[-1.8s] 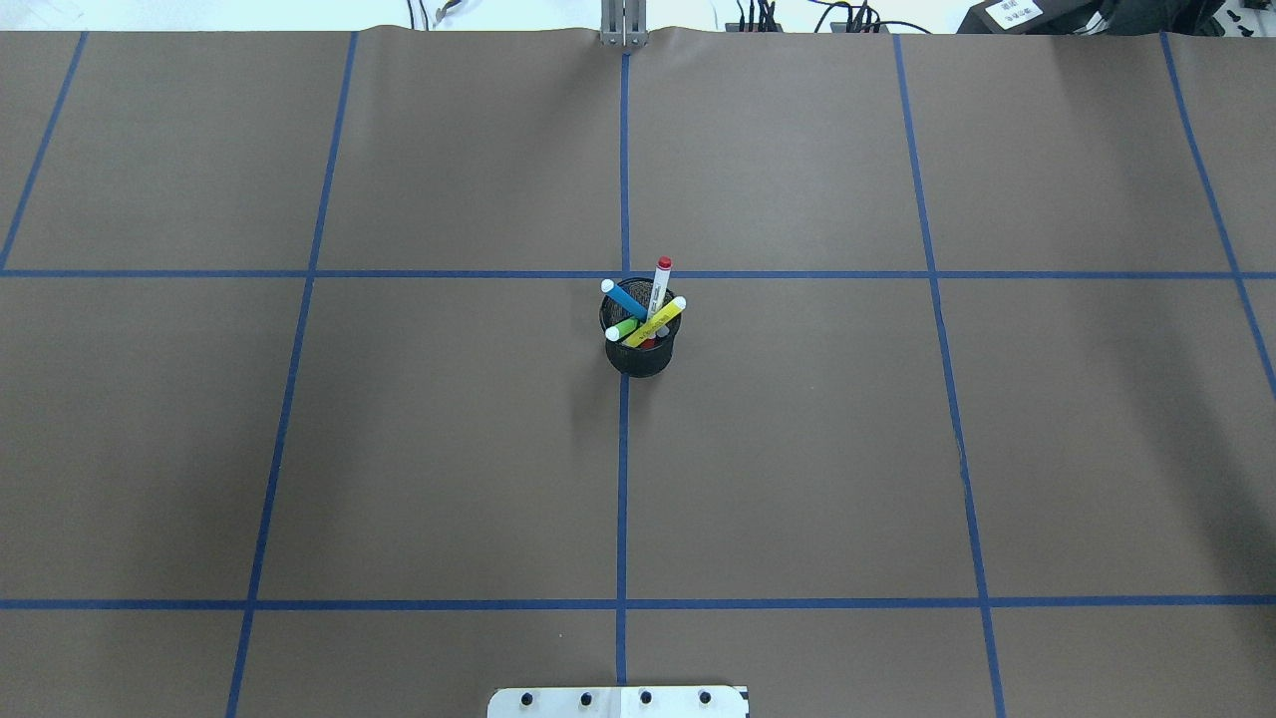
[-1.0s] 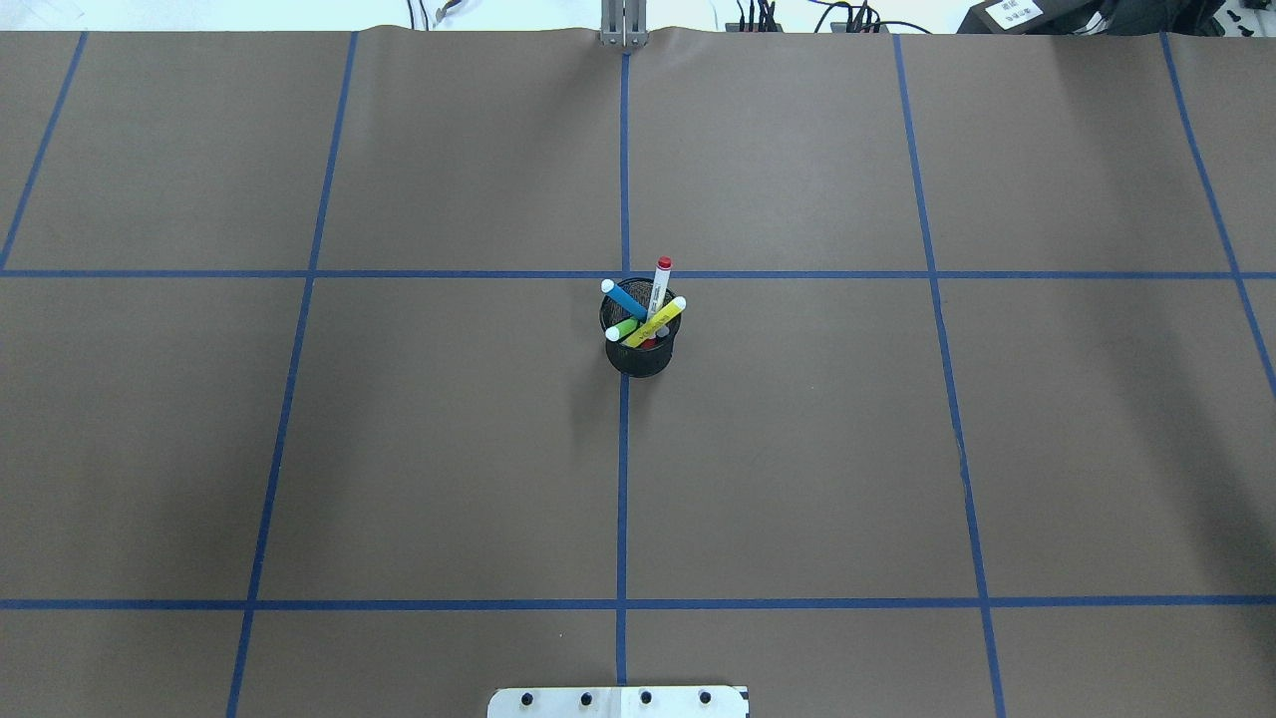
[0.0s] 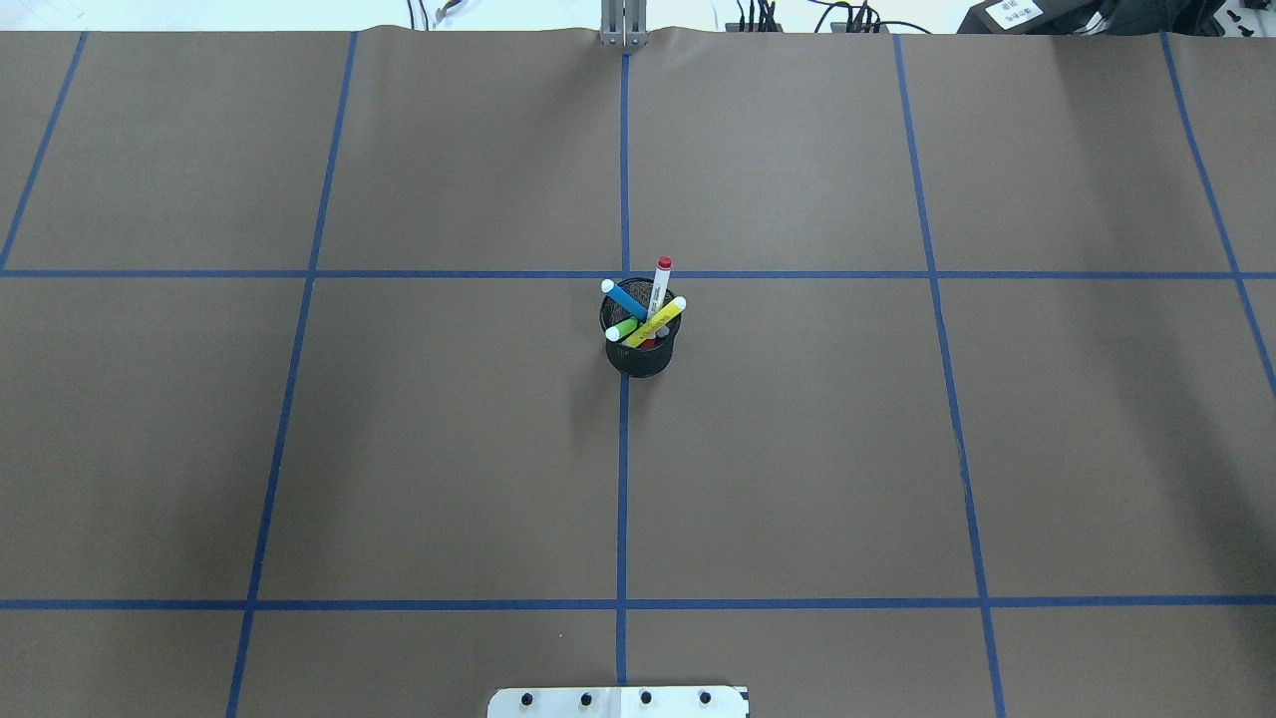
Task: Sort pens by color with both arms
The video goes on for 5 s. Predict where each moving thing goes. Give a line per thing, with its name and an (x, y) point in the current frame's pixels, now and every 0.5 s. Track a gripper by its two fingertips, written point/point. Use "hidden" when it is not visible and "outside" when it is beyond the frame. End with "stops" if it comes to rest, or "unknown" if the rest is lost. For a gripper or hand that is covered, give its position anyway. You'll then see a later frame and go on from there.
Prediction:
robot's right gripper: outside (1216, 276)/outside (937, 245)/(1013, 262) (733, 256)/(817, 277) (579, 223)/(658, 248) (544, 252)/(613, 275) (551, 261)/(613, 277) (576, 276)/(625, 286) (592, 287)/(630, 293) stops

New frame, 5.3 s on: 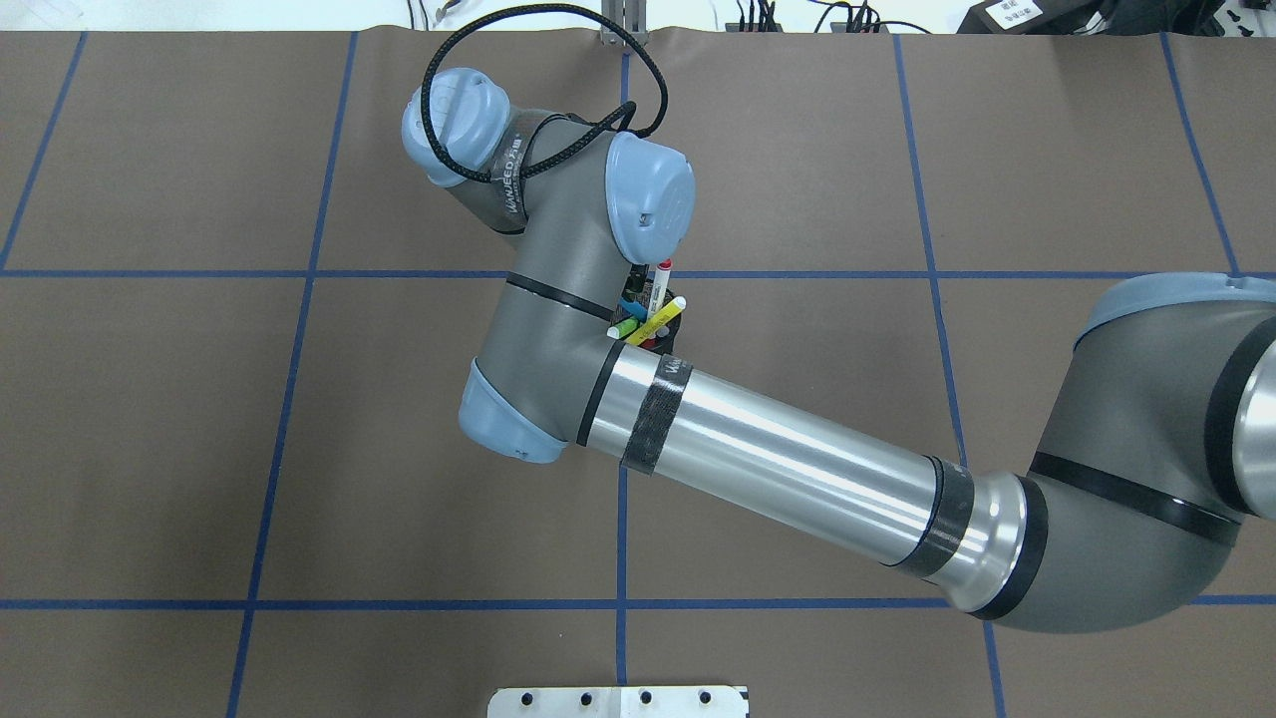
blue pen: (630, 305) (632, 305) hidden hidden hidden (760, 38) hidden hidden (770, 148) (750, 152) (739, 163)
robot's right gripper: (601, 293)/(635, 296) (610, 294)/(625, 295) (610, 279)/(625, 280) (608, 220)/(625, 222) (611, 82)/(630, 87) (730, 16)/(746, 20) (788, 55)/(802, 57) (771, 122)/(784, 123) (768, 152)/(781, 153) (743, 148)/(756, 149) (733, 164)/(747, 165)

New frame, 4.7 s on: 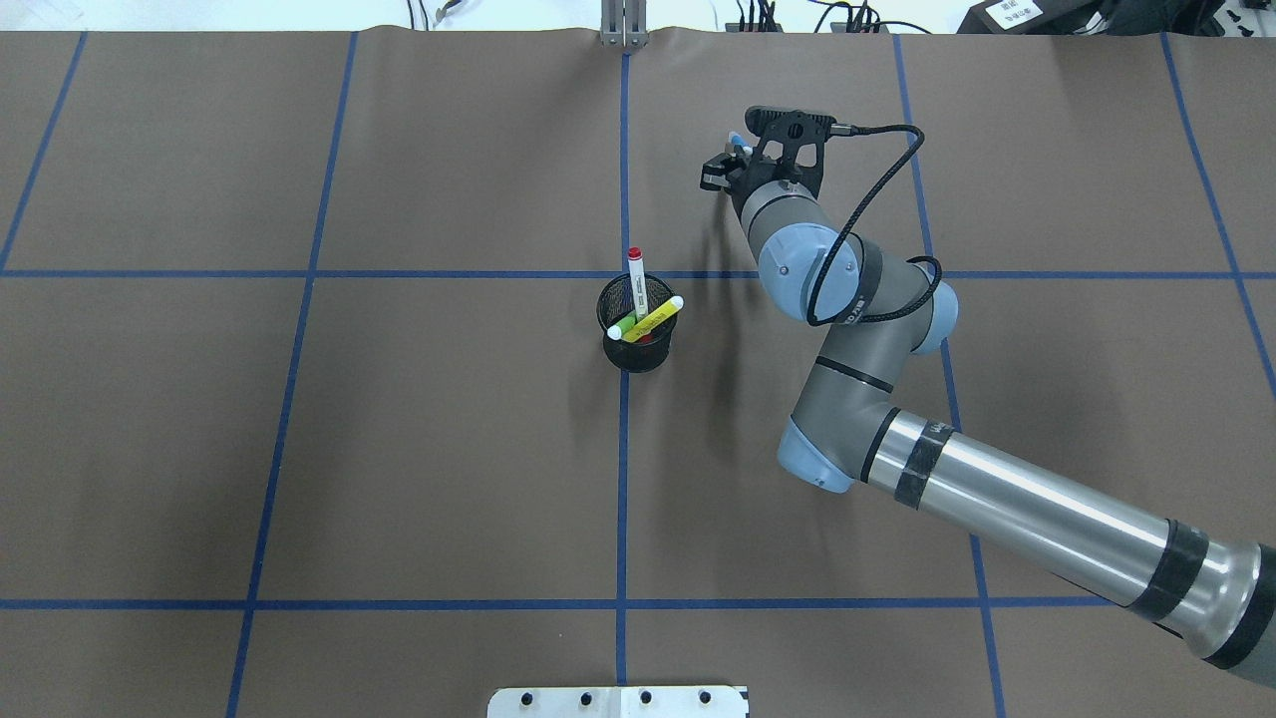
blue pen: (744, 158) (736, 167) (729, 177) stops
robot's left gripper: outside outside outside outside/(13, 252) (191, 264)/(268, 240) (398, 277)/(478, 242) (512, 236)/(590, 203) (590, 238)/(665, 215) (605, 248)/(672, 232) (609, 265)/(665, 253) (608, 269)/(655, 260)
robot's right gripper: (739, 154)/(753, 155) (732, 170)/(745, 170) (712, 171)/(757, 173) (723, 173)/(791, 179) (847, 166)/(912, 184) (1038, 181)/(1096, 209) (1086, 200)/(1144, 225) (1070, 202)/(1129, 225) (1059, 211)/(1118, 233) (1054, 216)/(1113, 237) (1049, 219)/(1109, 239)

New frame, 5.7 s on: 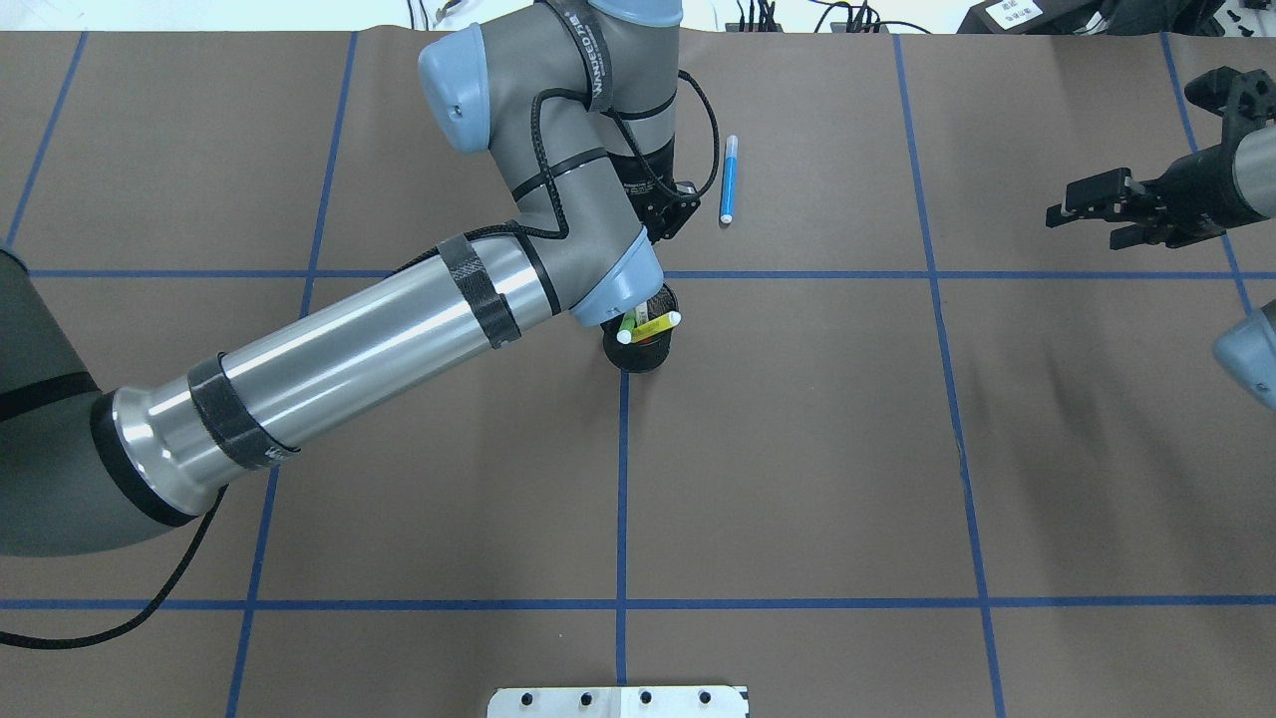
white marker with red cap: (640, 291) (612, 200) (607, 129) hidden hidden hidden hidden (710, 199) stops
robot's left gripper: (627, 263)/(641, 260) (611, 171)/(627, 166) (577, 101)/(593, 95) (610, 125)/(622, 119) (608, 147)/(619, 140) (629, 142)/(640, 136) (646, 152)/(674, 137) (643, 165)/(711, 139) (606, 136)/(679, 107) (399, 117)/(478, 95) (236, 162)/(317, 151)
robot's right gripper: (1049, 220)/(1109, 240) (1049, 218)/(1109, 238) (1040, 209)/(1100, 229) (1037, 206)/(1098, 227) (1035, 207)/(1095, 227) (1032, 209)/(1093, 228) (1032, 209)/(1092, 228) (1029, 207)/(1090, 226) (958, 176)/(1018, 204) (796, 165)/(853, 207) (650, 227)/(722, 270)

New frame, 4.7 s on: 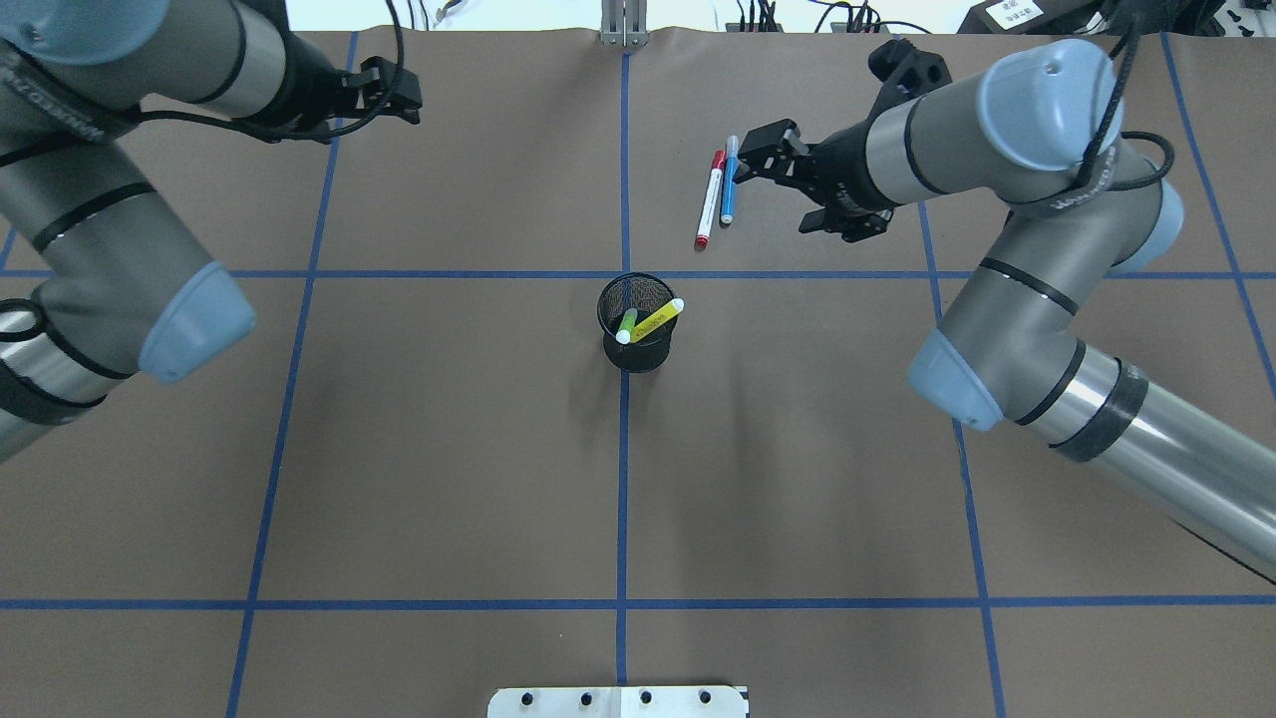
yellow pen: (652, 323) hidden hidden hidden hidden (652, 323) (652, 323) hidden hidden (636, 285) hidden
black mesh pen cup: (636, 323) (636, 323) (636, 323) (636, 323) (636, 323) (636, 323) (633, 319) (630, 313) hidden (624, 293) (624, 293)
robot's left gripper: (326, 134)/(406, 117) (204, 178)/(285, 168) (149, 191)/(231, 186) (149, 194)/(231, 186) (148, 194)/(230, 184) (143, 197)/(225, 187) (141, 196)/(223, 186) (141, 192)/(224, 183) (145, 192)/(227, 182) (145, 195)/(227, 182) (136, 200)/(218, 185)
robot's right gripper: (737, 180)/(798, 225) (595, 262)/(674, 301) (555, 321)/(633, 345) (568, 329)/(640, 339) (581, 327)/(641, 335) (592, 326)/(639, 331) (609, 328)/(628, 330) (611, 302)/(626, 303) (610, 222)/(627, 225) (631, 121)/(648, 123) (603, 80)/(617, 83)

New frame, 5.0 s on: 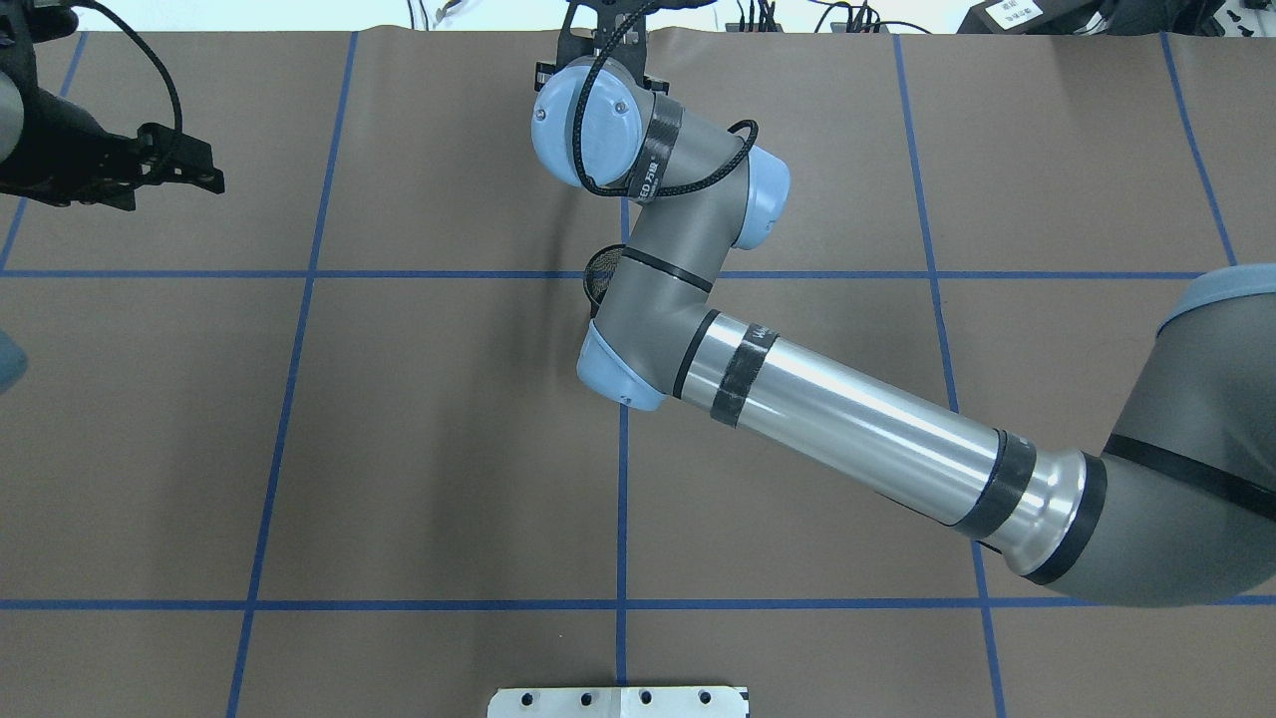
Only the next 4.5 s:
robot's left gripper: (137, 200)/(219, 185) (133, 206)/(216, 191) (137, 204)/(219, 189) (169, 199)/(250, 180) (380, 212)/(455, 177) (542, 193)/(611, 151) (621, 203)/(679, 159) (607, 235)/(666, 206) (612, 273)/(666, 245) (616, 267)/(666, 235)
robot's right gripper: (602, 79)/(616, 81) (625, 116)/(638, 118) (624, 127)/(638, 129) (594, 130)/(663, 139) (662, 142)/(738, 155) (838, 174)/(910, 192) (912, 208)/(984, 224) (932, 218)/(1004, 231) stops

